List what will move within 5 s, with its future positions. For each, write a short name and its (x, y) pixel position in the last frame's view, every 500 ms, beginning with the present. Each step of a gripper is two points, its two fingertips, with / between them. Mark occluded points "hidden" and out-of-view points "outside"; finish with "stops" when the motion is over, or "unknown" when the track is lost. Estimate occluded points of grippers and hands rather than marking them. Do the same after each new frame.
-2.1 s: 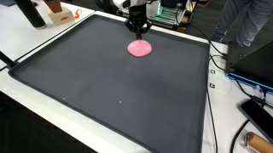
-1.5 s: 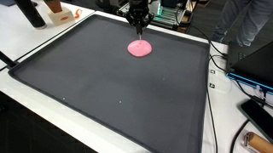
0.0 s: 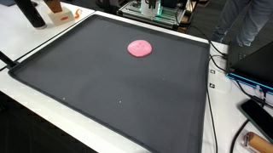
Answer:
thin wooden stick: (153, 11) (154, 9) (152, 11) (143, 14) (132, 19) (124, 24) (122, 27) (122, 30) (123, 32) (123, 35) (124, 35)
gripper: (150, 8)/(153, 8) (150, 7)/(153, 7) (150, 7)/(153, 7) (139, 8)/(142, 8) (126, 13)/(128, 12) (119, 20)/(121, 19) (116, 24)/(118, 23) (117, 27)/(119, 26) (118, 31)/(120, 29) (118, 33)/(120, 32) (119, 33)/(121, 32)

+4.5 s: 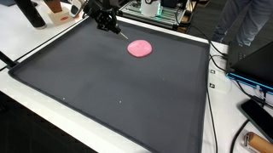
thin wooden stick: (123, 35) (124, 35) (125, 34) (127, 32) (129, 29) (131, 26) (133, 24) (134, 23) (135, 23) (137, 21) (147, 21)
gripper: (119, 33)/(120, 32) (119, 33)/(121, 32) (120, 33)/(121, 32) (122, 29)/(124, 28) (124, 26)/(126, 24) (127, 22)/(130, 21) (130, 19)/(132, 19) (132, 19)/(134, 18) (132, 19)/(134, 18) (135, 15)/(138, 16) (148, 17)/(150, 17)

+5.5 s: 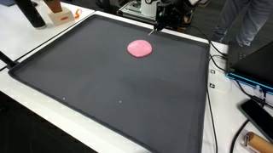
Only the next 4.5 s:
thin wooden stick: (152, 32) (153, 37) (154, 39) (153, 41) (151, 41) (148, 41) (144, 40) (141, 38) (140, 34) (142, 30)
gripper: (154, 28)/(156, 29) (156, 35)/(158, 36) (157, 38)/(158, 39) (155, 40)/(157, 41) (153, 40)/(154, 42) (149, 40)/(151, 41) (144, 37)/(147, 39) (141, 35)/(143, 36) (140, 30)/(142, 31) (141, 25)/(144, 26)

